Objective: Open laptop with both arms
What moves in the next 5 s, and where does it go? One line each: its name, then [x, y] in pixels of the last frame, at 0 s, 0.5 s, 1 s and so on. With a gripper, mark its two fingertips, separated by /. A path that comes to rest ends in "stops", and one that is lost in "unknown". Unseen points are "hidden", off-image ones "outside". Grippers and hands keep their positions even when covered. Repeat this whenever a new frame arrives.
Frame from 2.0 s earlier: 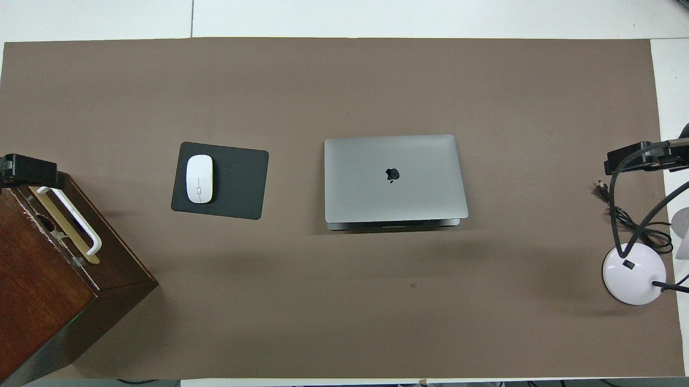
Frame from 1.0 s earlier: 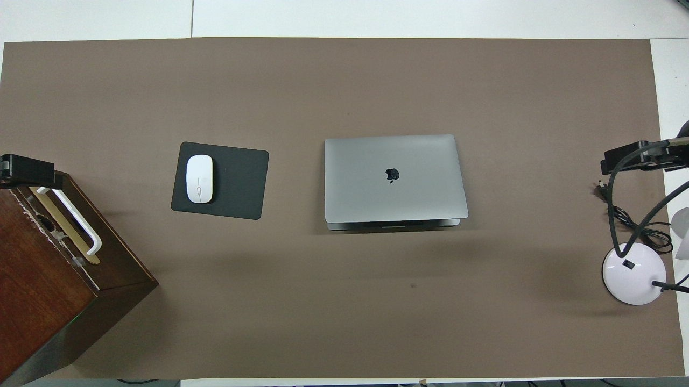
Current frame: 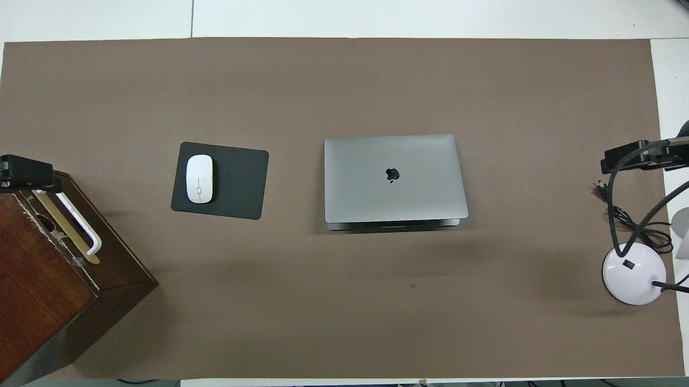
robot's left gripper: [55, 185]/outside [43, 188]/[30, 191] [29, 169]/[29, 169] [36, 150]/[36, 150] [71, 152]/[70, 152] [147, 185]/[146, 185] [197, 219]/[196, 219] [229, 227]/[228, 227] [264, 239]/[263, 239] [301, 245]/[301, 245] [322, 250]/[322, 250]
robot's right gripper: [666, 163]/[606, 166] [660, 163]/[602, 165] [656, 164]/[599, 164] [651, 152]/[594, 152] [606, 83]/[549, 87] [559, 71]/[507, 69] [529, 113]/[480, 111] [491, 155]/[447, 152] [460, 172]/[420, 165] [414, 203]/[388, 180] [408, 216]/[390, 187]

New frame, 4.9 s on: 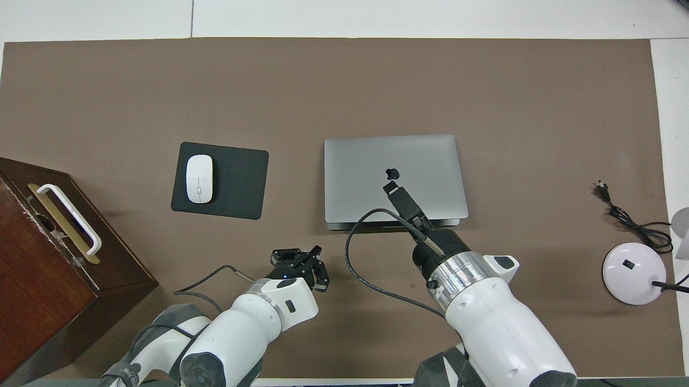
robot's left gripper: [319, 248]/[319, 248] [336, 258]/[335, 258] [341, 264]/[341, 264] [343, 252]/[342, 252] [339, 235]/[339, 234] [338, 224]/[337, 224] [335, 214]/[334, 214] stops
robot's right gripper: [408, 214]/[390, 186] [402, 213]/[386, 186] [400, 213]/[386, 186] [402, 214]/[387, 187] [401, 214]/[387, 187] [400, 213]/[385, 186] [399, 212]/[384, 185] [398, 217]/[383, 190] [393, 227]/[378, 201] stops

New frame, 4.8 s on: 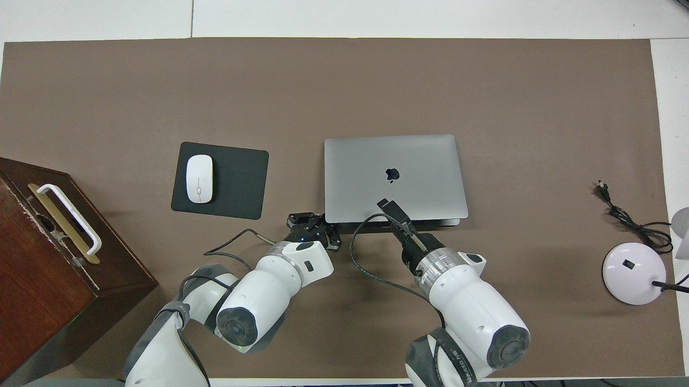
silver laptop: [395, 182] [395, 182] [395, 182] [395, 182] [395, 182] [395, 182] [394, 181] [393, 181] [393, 177] [393, 171] [393, 167]
robot's right gripper: [397, 229]/[382, 202] [400, 222]/[385, 196] [395, 215]/[379, 187] [391, 196]/[375, 167] [387, 182]/[371, 151] [389, 180]/[373, 149] [390, 174]/[372, 141] [400, 155]/[380, 118] [415, 134]/[393, 95] [430, 114]/[406, 75] [436, 107]/[412, 69]

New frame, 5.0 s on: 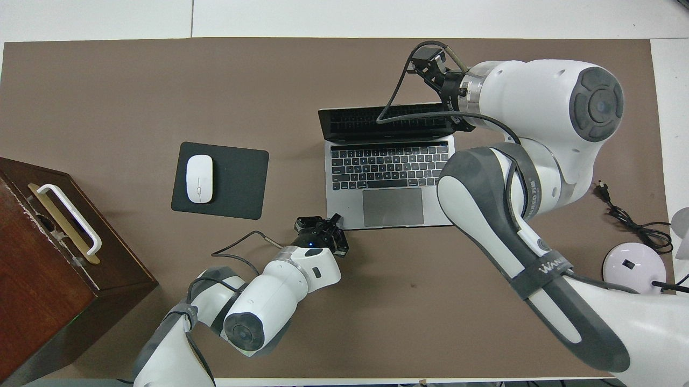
robot's left gripper: [338, 216]/[338, 216] [338, 216]/[338, 216] [338, 216]/[337, 216] [332, 210]/[332, 210] [325, 196]/[325, 196] [316, 183]/[316, 183] [292, 168]/[291, 168] [232, 159]/[231, 159] [143, 160]/[142, 159] [60, 166]/[59, 166] [44, 174]/[15, 170]
robot's right gripper: [436, 107]/[412, 69] [453, 106]/[426, 70] [488, 104]/[454, 68] [546, 102]/[505, 73] [587, 102]/[539, 84] [648, 111]/[594, 100] [684, 129]/[629, 117] [662, 131]/[608, 120] stops

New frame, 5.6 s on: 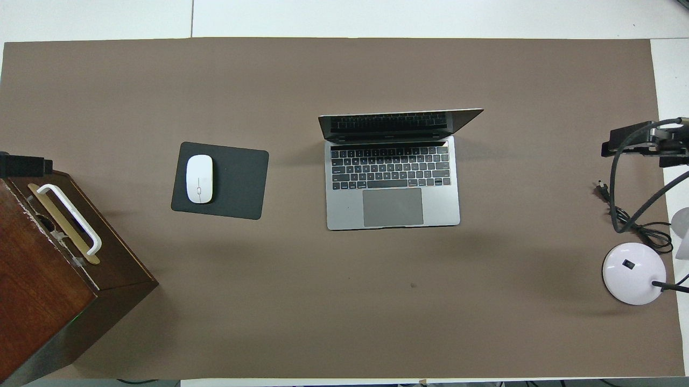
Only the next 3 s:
robot's left gripper: [45, 164]/outside [71, 153]/[11, 152] [65, 160]/[4, 160] [71, 162]/[11, 164] [71, 166]/[12, 169] stops
robot's right gripper: [663, 159]/[608, 150] [675, 161]/[618, 154] [678, 161]/[621, 153] [685, 157]/[625, 150] stops

